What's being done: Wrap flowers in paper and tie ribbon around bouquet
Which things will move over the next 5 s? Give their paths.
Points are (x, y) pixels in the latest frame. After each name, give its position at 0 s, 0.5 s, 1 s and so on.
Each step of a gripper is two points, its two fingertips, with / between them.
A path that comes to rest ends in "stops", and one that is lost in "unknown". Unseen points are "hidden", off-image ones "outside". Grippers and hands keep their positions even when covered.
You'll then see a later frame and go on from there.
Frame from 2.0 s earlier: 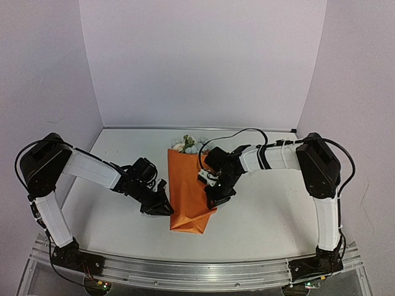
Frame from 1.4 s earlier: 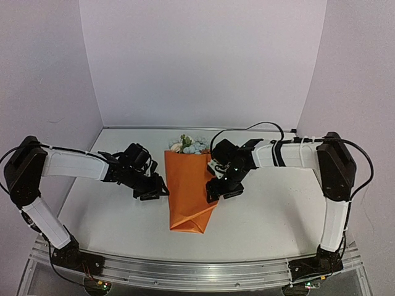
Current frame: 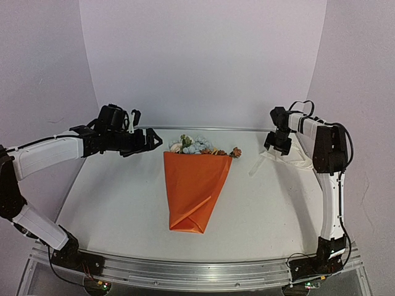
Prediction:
white printed ribbon: (286, 160) (286, 160) (285, 160) (274, 162) (266, 174) (263, 181) (265, 183) (263, 183) (263, 182) (266, 175) (250, 170)
left gripper: (162, 141)/(162, 144) (167, 139)/(167, 141) (173, 136)/(172, 139) (191, 144)/(190, 147) (214, 165)/(214, 168) (245, 172)/(244, 175) (253, 163)/(256, 175) (263, 170)/(265, 185) (271, 174)/(272, 186) (268, 180)/(267, 183) (244, 123)/(244, 127)
right gripper: (266, 149)/(281, 155) (274, 153)/(280, 157) (275, 149)/(277, 150) (270, 143)/(273, 145) (267, 147)/(269, 150) (266, 144)/(267, 147) (267, 146)/(268, 149) (264, 145)/(266, 148) (264, 140)/(266, 143) (279, 127)/(281, 130) (285, 116)/(287, 119)

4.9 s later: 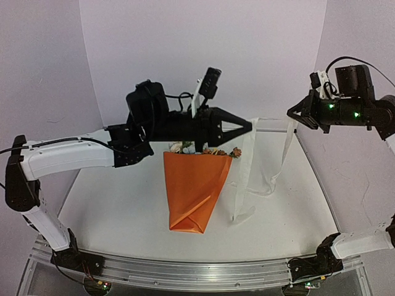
white printed ribbon: (253, 170) (228, 165) (179, 177) (175, 207) (171, 217) (168, 220) (176, 224) (193, 231) (193, 231) (193, 231) (192, 224)
left gripper: (252, 125)/(252, 129) (191, 112)/(191, 116) (130, 108)/(129, 112) (144, 134)/(143, 137) (147, 151)/(146, 154) (151, 160)/(150, 163) (154, 166)/(153, 169) (156, 172)/(156, 175) (130, 189)/(128, 193) (127, 197)/(125, 201) (115, 190)/(113, 194)
right gripper: (287, 112)/(289, 115) (272, 140)/(273, 143) (232, 179)/(234, 181) (240, 189)/(255, 192) (235, 197)/(248, 204) (234, 200)/(240, 206) (251, 194)/(255, 199) (284, 183)/(288, 186) (284, 183)/(288, 186) (284, 182)/(288, 185) (290, 177)/(294, 180)

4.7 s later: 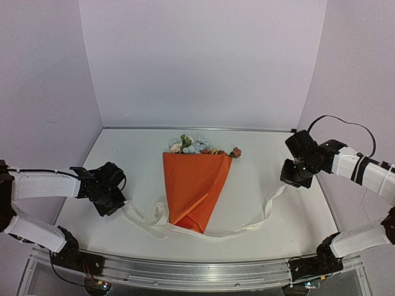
white printed ribbon: (193, 231) (190, 218) (187, 205) (185, 200) (189, 205) (191, 210) (189, 214) (188, 219) (188, 222) stops
left gripper: (125, 201)/(123, 205) (107, 180)/(105, 184) (88, 159)/(86, 163) (82, 157)/(80, 160) (84, 170)/(81, 173) (86, 176)/(82, 180) (88, 167)/(82, 172) (107, 164)/(97, 170) (143, 173)/(130, 179) (163, 185)/(150, 191) (168, 189)/(156, 195)
right gripper: (284, 181)/(288, 184) (295, 174)/(299, 177) (306, 167)/(310, 169) (316, 168)/(320, 171) (316, 181)/(320, 183) (316, 190)/(323, 191) (316, 191)/(329, 194) (309, 191)/(329, 196) (273, 187)/(296, 195) (223, 184)/(245, 192) (208, 187)/(227, 197)

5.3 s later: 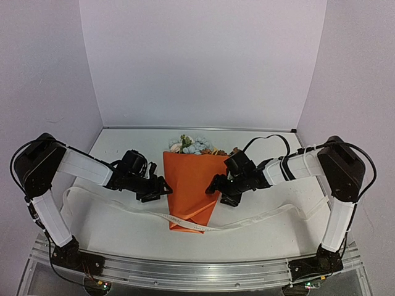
orange-wrapped flower bouquet: (194, 181) (195, 180) (193, 175) (194, 173) (196, 172) (198, 171) (198, 171) (198, 171) (196, 182) (200, 195) (200, 197)
left gripper: (172, 191)/(160, 197) (173, 191)/(161, 197) (170, 191)/(157, 196) (175, 201)/(165, 206) (183, 215)/(178, 218) (190, 225)/(187, 228) (181, 212)/(179, 215) (172, 199)/(170, 202) (160, 195)/(158, 198) (158, 196)/(155, 199) (138, 189)/(134, 192)
right gripper: (207, 192)/(221, 202) (209, 195)/(216, 199) (209, 187)/(213, 190) (210, 182)/(214, 185) (212, 180)/(216, 183) (214, 179)/(218, 182) (214, 179)/(217, 183) (213, 180)/(217, 183) (211, 192)/(218, 199) (211, 205)/(223, 217) (245, 209)/(263, 223)

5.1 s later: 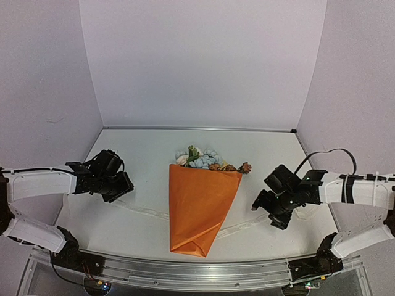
white printed ribbon: (193, 223) (193, 223) (193, 223) (193, 223) (193, 223) (193, 223) (193, 223) (193, 223) (193, 223) (194, 219) (197, 213)
left gripper: (133, 187)/(130, 191) (113, 187)/(104, 195) (104, 189)/(89, 204) (102, 188)/(86, 205) (98, 188)/(88, 199) (95, 190)/(90, 194) (96, 186)/(93, 189) (98, 183)/(95, 185) (99, 181)/(96, 184) (99, 179)/(97, 182) (100, 175)/(98, 178)
right gripper: (253, 209)/(272, 224) (276, 209)/(292, 226) (283, 204)/(297, 220) (286, 205)/(295, 215) (287, 206)/(294, 213) (288, 206)/(293, 211) (287, 201)/(295, 210) (287, 197)/(299, 209) (292, 201)/(298, 208) (297, 197)/(300, 199) (301, 184)/(304, 186)

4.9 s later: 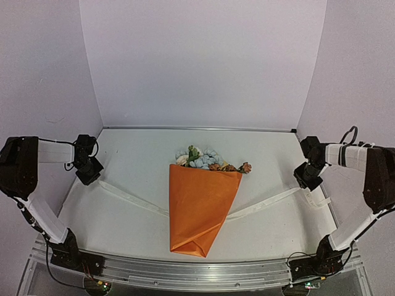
white printed ribbon: (196, 215) (197, 208) (196, 207) (195, 207) (195, 207) (195, 207) (195, 207) (194, 207) (197, 207) (207, 207) (218, 208)
left gripper: (100, 176)/(98, 179) (103, 172)/(100, 174) (111, 170)/(108, 172) (111, 171)/(109, 174) (111, 172)/(109, 175) (111, 173)/(109, 175) (111, 171)/(109, 174) (113, 170)/(110, 172) (125, 172)/(123, 175) (166, 186)/(163, 189) (207, 200)/(204, 203)
right gripper: (300, 186)/(303, 189) (299, 179)/(303, 181) (266, 187)/(269, 190) (242, 189)/(245, 191) (232, 187)/(236, 189) (239, 190)/(243, 193) (238, 190)/(242, 193) (234, 185)/(238, 188) (236, 181)/(240, 184) (250, 181)/(254, 183) (264, 181)/(268, 183)

